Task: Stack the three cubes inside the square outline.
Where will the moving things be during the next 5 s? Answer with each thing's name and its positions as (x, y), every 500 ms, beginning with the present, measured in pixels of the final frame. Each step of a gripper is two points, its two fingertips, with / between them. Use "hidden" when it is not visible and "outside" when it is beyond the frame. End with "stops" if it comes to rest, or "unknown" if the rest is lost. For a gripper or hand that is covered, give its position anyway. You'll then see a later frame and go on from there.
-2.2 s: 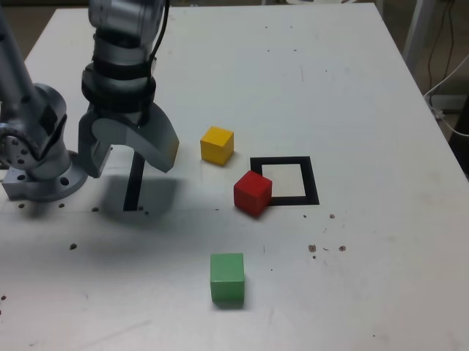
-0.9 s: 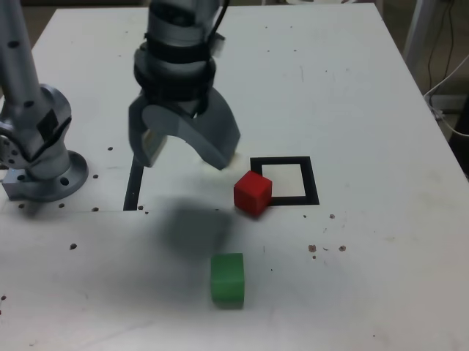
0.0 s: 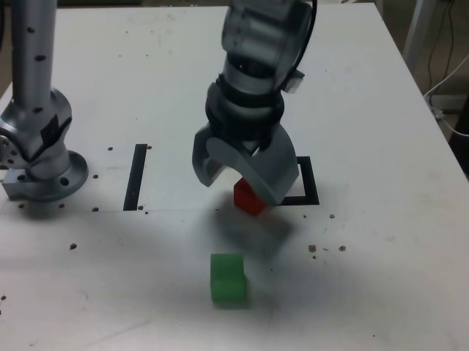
red cube: (253, 193) (253, 193) (255, 194) (253, 193) (269, 175) (278, 169) (282, 171) (284, 173) stops
gripper: (276, 211)/(219, 175) (260, 212)/(234, 196) (253, 206)/(239, 198) (252, 207)/(239, 198) (267, 184)/(251, 179) (280, 184)/(264, 180) (281, 184)/(266, 181) (324, 194)/(266, 182) (321, 182)/(260, 169) (268, 128)/(208, 110) (251, 141)/(197, 116)

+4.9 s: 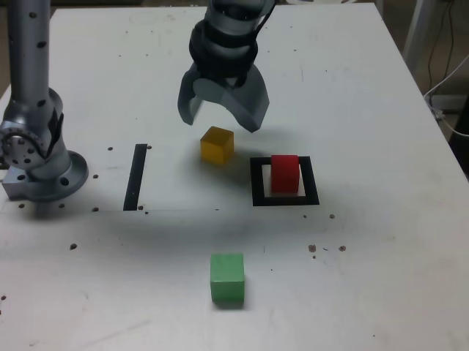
yellow cube: (217, 146) (218, 146) (219, 146) (219, 145) (231, 133) (257, 124) (274, 141) (284, 152) stops
gripper: (252, 138)/(197, 114) (238, 153)/(197, 131) (226, 157)/(206, 146) (225, 156)/(208, 147) (236, 139)/(216, 129) (273, 138)/(250, 131) (287, 155)/(265, 149) (290, 160)/(268, 153) (325, 173)/(265, 152) (312, 152)/(250, 134) (283, 162)/(209, 146)

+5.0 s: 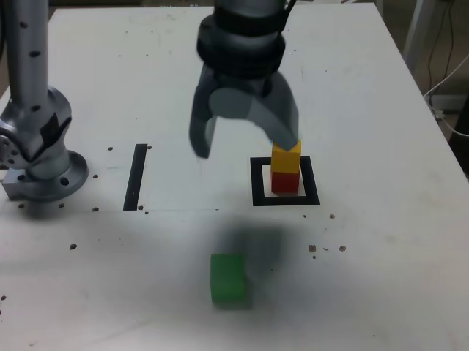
green cube: (227, 278) (227, 278) (227, 278) (226, 278) (222, 277) (210, 275) (204, 241) (227, 181) (265, 136) (285, 126) (286, 129)
gripper: (283, 162)/(209, 146) (262, 222)/(181, 204) (264, 278)/(186, 256) (245, 303)/(192, 284) (223, 300)/(193, 290) (221, 298)/(192, 288) (207, 272)/(178, 262) (239, 199)/(209, 191) (281, 155)/(252, 149) (298, 146)/(270, 139) (301, 152)/(269, 143)

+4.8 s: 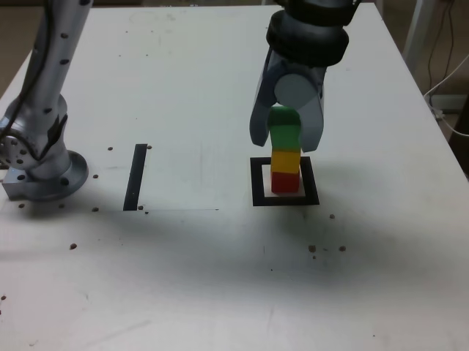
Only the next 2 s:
gripper: (297, 149)/(270, 141) (332, 159)/(265, 139) (326, 161)/(260, 140) (317, 110)/(244, 97) (212, 109)/(142, 95)

